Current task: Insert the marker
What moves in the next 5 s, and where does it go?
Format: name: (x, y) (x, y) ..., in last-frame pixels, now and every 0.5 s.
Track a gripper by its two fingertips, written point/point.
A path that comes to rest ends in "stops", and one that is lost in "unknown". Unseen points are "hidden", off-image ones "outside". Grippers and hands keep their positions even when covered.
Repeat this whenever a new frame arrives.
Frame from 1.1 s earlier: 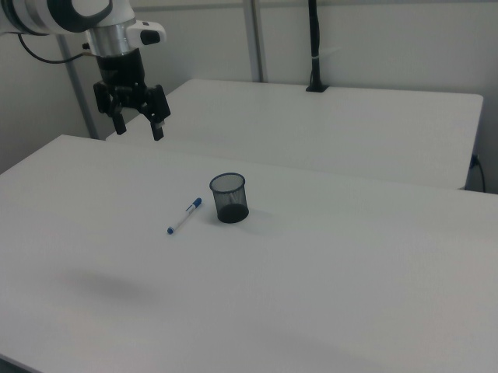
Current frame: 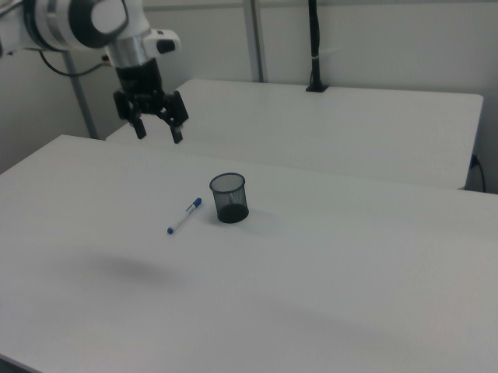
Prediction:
blue and white marker: (185, 216) (185, 216) (185, 216) (185, 216) (184, 216) (184, 216) (186, 190) (188, 163) (200, 158) (215, 163) (230, 167)
gripper: (179, 141)/(146, 138) (189, 166)/(159, 163) (192, 183)/(164, 179) (194, 196)/(172, 192) (196, 205)/(180, 202) (197, 208)/(185, 205) (195, 204)/(191, 203) (197, 159)/(193, 157) (224, 130)/(219, 129) (246, 138)/(241, 137) (244, 153)/(239, 152)

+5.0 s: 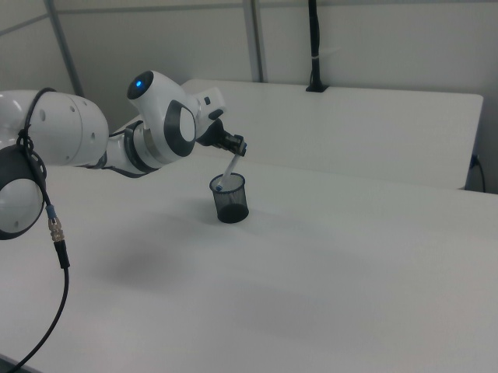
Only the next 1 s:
blue and white marker: (231, 167) (231, 178) (230, 188)
gripper: (244, 152)/(239, 152) (248, 149)/(231, 146) (224, 141)/(199, 139)

